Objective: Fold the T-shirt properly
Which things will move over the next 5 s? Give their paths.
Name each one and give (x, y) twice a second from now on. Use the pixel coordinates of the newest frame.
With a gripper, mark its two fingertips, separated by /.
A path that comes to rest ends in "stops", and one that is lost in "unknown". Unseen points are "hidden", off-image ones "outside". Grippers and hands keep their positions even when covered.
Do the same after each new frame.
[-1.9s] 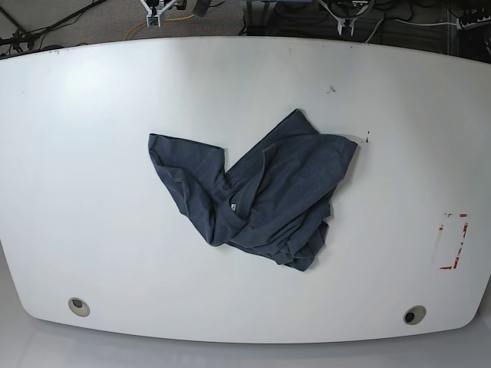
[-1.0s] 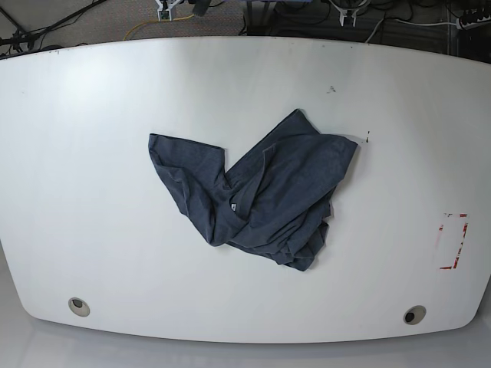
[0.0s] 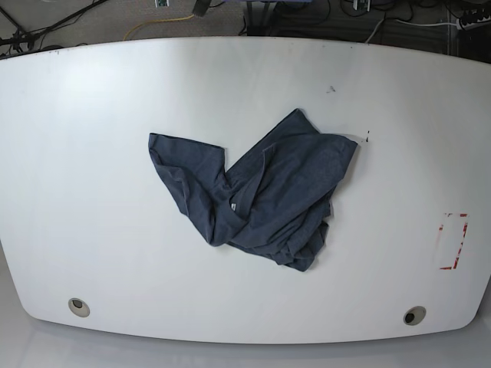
robot's left gripper: outside outside (410, 6)/(391, 2) (411, 31)/(386, 26) (407, 51)/(368, 43) (413, 56)/(374, 51) (414, 74)/(376, 70) (415, 78)/(376, 74) (412, 75)/(374, 71) (411, 97)/(374, 94) (384, 135)/(347, 131)
robot's right gripper: outside outside outside (177, 16)/(162, 19) (179, 76)/(164, 81) (243, 107)/(217, 122) (263, 153)/(239, 165) (283, 161)/(260, 170) (276, 168)/(257, 173) (270, 187)/(268, 187) (244, 260)/(242, 261)

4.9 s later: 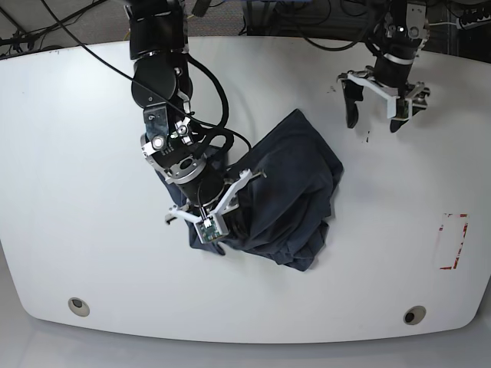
dark blue T-shirt: (259, 193) (256, 197) (252, 202) (249, 210) (256, 231) (262, 261) (264, 304) (285, 257) (305, 199) (322, 170) (321, 168)
robot's left gripper: (393, 132)/(356, 128) (340, 134)/(305, 123) (324, 144)/(291, 134) (296, 146)/(294, 145) (369, 172)/(367, 172) (453, 263)/(451, 263) outside (463, 196)/(462, 196) (448, 141)/(446, 140) (466, 114)/(465, 114) (461, 110)/(438, 105)
robot's right gripper: (244, 240)/(243, 241) (224, 288)/(222, 288) (220, 288)/(219, 289) (208, 297)/(207, 298) (165, 342)/(164, 342) outside outside (104, 261)/(103, 261) (116, 199)/(115, 199) (125, 166)/(124, 166) (127, 152)/(126, 152)

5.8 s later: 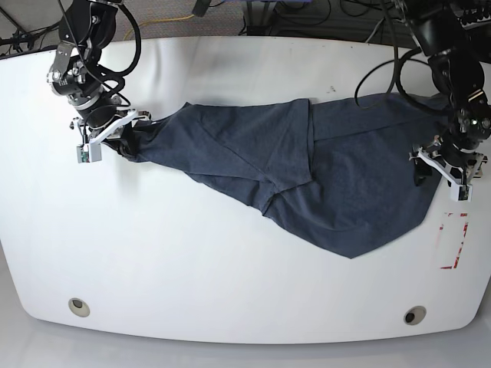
dark blue T-shirt: (319, 164) (319, 164) (319, 164) (318, 165) (310, 202) (306, 247) (307, 307) (273, 277) (260, 219) (265, 182) (273, 156)
robot's left gripper: (452, 194)/(424, 194) (447, 213)/(422, 218) (427, 215)/(404, 218) (400, 214)/(399, 214) (442, 247)/(441, 247) (473, 285)/(472, 285) outside (478, 282)/(477, 282) (438, 198)/(437, 198) (443, 159)/(442, 159) (464, 132)/(454, 129)
robot's right gripper: (132, 157)/(131, 157) (135, 157)/(134, 157) (134, 163)/(133, 163) (133, 166)/(132, 166) (118, 216)/(117, 216) (91, 292)/(90, 292) outside (77, 318)/(76, 317) (99, 209)/(98, 209) (102, 173)/(101, 173) (111, 133)/(99, 133)

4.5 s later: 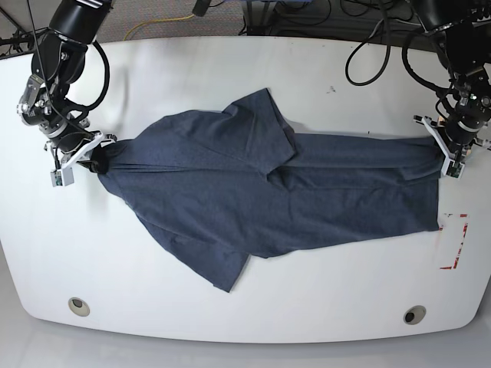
dark blue T-shirt: (265, 184) (273, 157) (276, 146) (276, 146) (276, 146) (278, 146) (279, 146) (279, 146) (277, 147) (270, 167) (273, 242)
robot's left gripper: (443, 162)/(442, 162) (463, 133)/(455, 130) (466, 132)/(447, 127) (467, 164)/(448, 161) (467, 160)/(448, 156) (481, 174)/(451, 172) (484, 188)/(458, 201) (463, 190)/(439, 201) (424, 202)/(423, 202) (437, 216)/(436, 216) (460, 286)/(459, 286)
robot's right gripper: (102, 174)/(101, 174) (108, 136)/(99, 136) (128, 113)/(103, 115) (117, 177)/(92, 174) (152, 187)/(128, 185) (173, 190)/(153, 189) (178, 187)/(177, 187) (180, 190)/(178, 190) (173, 194)/(172, 194) (151, 227)/(150, 227) (127, 299)/(126, 300)

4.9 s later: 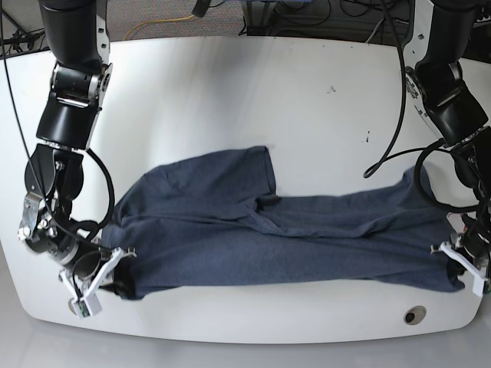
dark blue T-shirt: (272, 232) (285, 307) (283, 309) (277, 257) (273, 208) (273, 180) (280, 155) (282, 143) stops
robot's left gripper: (456, 271)/(455, 271) outside outside (475, 300)/(474, 300) (448, 192)/(447, 192) (451, 140)/(450, 139) (459, 107)/(457, 107) (460, 114)/(437, 107) (470, 176)/(446, 172) (474, 187)/(451, 185) (474, 186)/(451, 184)
robot's right gripper: (129, 285)/(128, 285) outside outside (103, 311)/(101, 312) (115, 212)/(114, 212) (123, 144)/(122, 144) (132, 105)/(125, 107) (144, 105)/(116, 112) (123, 164)/(97, 166) (133, 209)/(114, 205) (167, 221)/(148, 218)

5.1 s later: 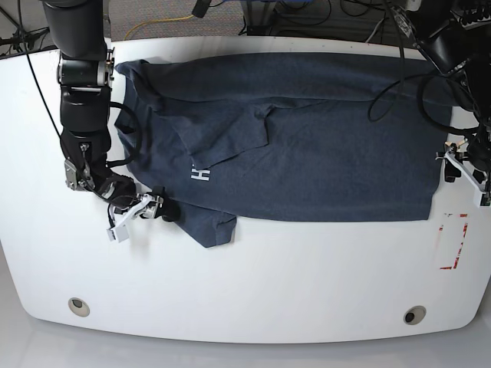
dark blue T-shirt: (282, 142) (282, 142) (282, 142) (281, 142) (277, 144) (273, 172) (284, 265) (322, 316) (292, 288) (282, 240) (275, 202)
robot's left gripper: (474, 186)/(451, 184) (466, 190)/(443, 195) (448, 195)/(423, 205) (419, 207)/(404, 209) (405, 207)/(404, 207) (418, 237)/(417, 237) (462, 308)/(461, 308) outside (442, 260)/(441, 260) (413, 169)/(412, 168) (432, 154)/(430, 154)
robot's right gripper: (174, 220)/(154, 217) (193, 225)/(176, 220) (184, 216)/(184, 216) (183, 220)/(182, 220) (173, 222)/(173, 222) (157, 256)/(156, 256) (130, 354)/(129, 354) outside (110, 299)/(110, 299) (118, 201)/(118, 201) (134, 175)/(133, 175)

